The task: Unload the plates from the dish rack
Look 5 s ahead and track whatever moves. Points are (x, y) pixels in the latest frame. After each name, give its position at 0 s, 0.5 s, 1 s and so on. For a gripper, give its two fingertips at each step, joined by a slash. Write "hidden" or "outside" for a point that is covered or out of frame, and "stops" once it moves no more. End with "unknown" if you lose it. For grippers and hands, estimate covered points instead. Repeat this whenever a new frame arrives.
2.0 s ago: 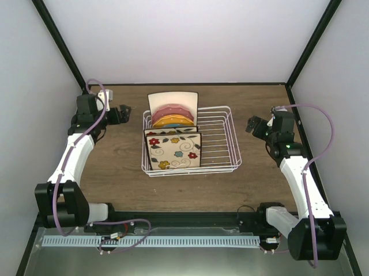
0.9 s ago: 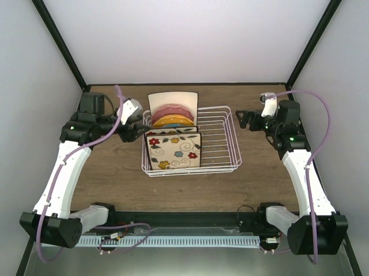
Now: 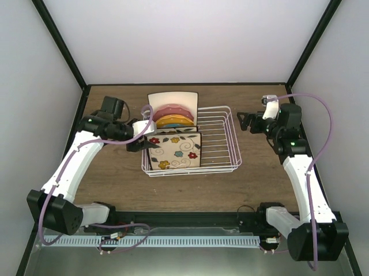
square floral plate: (174, 151) (174, 151) (174, 151) (175, 152) (174, 145) (174, 140) (177, 130) (179, 93) (151, 49) (107, 55) (107, 96)
robot's left gripper: (154, 134)/(155, 146) (155, 133)/(156, 144) (158, 139)/(159, 145) (159, 138)/(160, 140) (157, 130)/(157, 132) (157, 125)/(158, 127) (158, 119)/(159, 120) (158, 94)/(159, 95) (122, 55)/(123, 55) (81, 65)/(82, 64) (88, 104)/(89, 103)
robot's right gripper: (238, 114)/(258, 113) (240, 114)/(259, 114) (240, 115)/(260, 115) (241, 118)/(262, 118) (240, 119)/(260, 119) (240, 120)/(260, 120) (240, 120)/(259, 120) (239, 122)/(259, 122) stops

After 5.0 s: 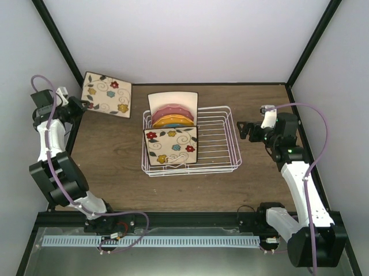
square floral plate: (107, 95) (109, 113) (114, 111) (115, 114) (115, 117) stops
robot's left gripper: (88, 103)/(88, 102) (92, 118)/(93, 117) (97, 117)/(98, 116) (98, 126)/(101, 123) (96, 132)/(104, 123) (88, 133)/(101, 122) (94, 97)/(108, 93) (144, 114)/(147, 120) (147, 123)/(149, 129) (150, 129)/(152, 135) (155, 132)/(156, 136)

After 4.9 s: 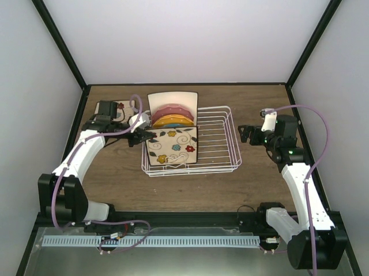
square floral plate: (171, 146) (173, 146) (174, 130) (150, 70) (116, 62) (103, 90) (110, 106) (112, 112) (113, 116) stops
robot's left gripper: (154, 131)/(155, 136) (156, 133)/(156, 134) (154, 118)/(154, 120) (134, 76)/(135, 77) (81, 61)/(81, 60) (83, 100)/(84, 99) (91, 115)/(92, 114) (94, 118)/(95, 118) (95, 128)/(98, 119) (92, 130)/(97, 115) (91, 130)/(98, 115)

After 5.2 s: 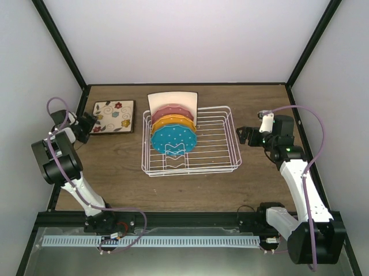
blue polka-dot plate: (174, 139) (174, 139) (174, 139) (174, 139) (174, 139) (174, 139) (174, 137) (173, 125) (148, 98) (88, 87) (103, 141)
robot's left gripper: (89, 133)/(97, 118) (84, 140)/(95, 125) (139, 89)/(149, 102) (165, 123)/(166, 135) (170, 125)/(171, 136) (172, 124)/(173, 131) (172, 124)/(173, 127) (170, 110)/(171, 114) (135, 70)/(138, 73) (50, 100)/(53, 99) (84, 147)/(86, 145)

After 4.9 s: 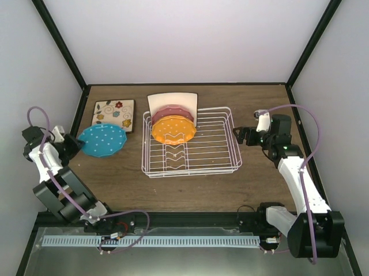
blue polka-dot plate: (102, 140) (106, 152) (107, 158) (109, 161) stops
orange polka-dot plate: (174, 130) (174, 130) (174, 130) (174, 130) (174, 130) (174, 130) (174, 130) (174, 130) (174, 130) (178, 126) (178, 107)
robot's left gripper: (82, 145)/(84, 143) (88, 157)/(90, 155) (88, 161)/(90, 159) (88, 164)/(92, 159) (84, 149)/(90, 144) (152, 92)/(160, 104) (168, 109)/(171, 123) (171, 111)/(174, 125) (175, 115)/(175, 119) (177, 112)/(178, 115) (181, 93)/(182, 96)
robot's right gripper: (234, 130)/(252, 130) (234, 130)/(252, 129) (234, 129)/(252, 129) (235, 129)/(253, 128) (235, 129)/(254, 128) (237, 129)/(255, 129) (239, 129)/(258, 129) stops

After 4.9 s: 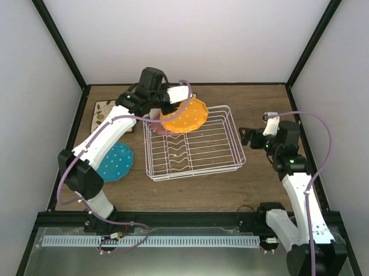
orange polka-dot plate: (184, 116) (140, 49) (85, 108) (103, 138) (107, 148) (108, 154) (110, 158) stops
robot's left gripper: (182, 95)/(183, 98) (113, 39)/(117, 40) (61, 112)/(63, 110) (84, 146)/(85, 144) (86, 155)/(88, 153) (87, 160)/(89, 158) (88, 164)/(91, 159) (88, 166)/(94, 157) (66, 131)/(76, 121) (154, 85)/(164, 93) (173, 104)/(178, 114)

